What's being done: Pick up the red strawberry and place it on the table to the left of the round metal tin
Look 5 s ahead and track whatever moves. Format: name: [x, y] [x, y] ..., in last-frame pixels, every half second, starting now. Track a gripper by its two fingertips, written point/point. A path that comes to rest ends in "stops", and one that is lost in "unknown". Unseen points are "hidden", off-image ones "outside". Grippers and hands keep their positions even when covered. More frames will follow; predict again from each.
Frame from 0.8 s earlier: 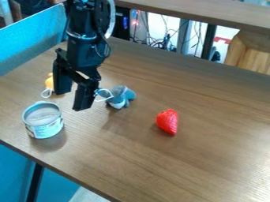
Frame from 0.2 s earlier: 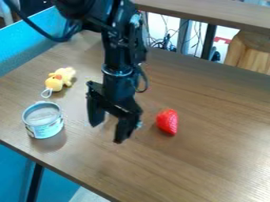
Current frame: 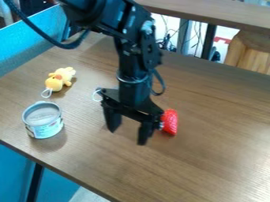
red strawberry: [168, 121] [168, 121] [168, 121] [168, 121] [168, 121] [168, 121] [167, 121] [162, 119] [128, 104] [83, 90] [41, 75]
black robot gripper: [113, 131]/[142, 144] [141, 134]/[174, 138] [159, 137]/[191, 139] [159, 134]/[190, 135] [160, 131]/[189, 130] [157, 131]/[185, 129] [154, 131]/[179, 130] [148, 127]/[173, 128] [114, 108]/[141, 117] [71, 94]/[95, 105] [31, 80]/[52, 88]

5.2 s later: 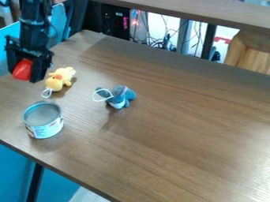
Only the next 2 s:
red strawberry: [24, 70] [19, 81] [14, 93] [12, 99] [12, 99]
black robot gripper: [15, 74]/[35, 82] [10, 85]/[31, 93] [4, 96]/[26, 103] [0, 95]/[23, 103] [19, 68]/[41, 76]

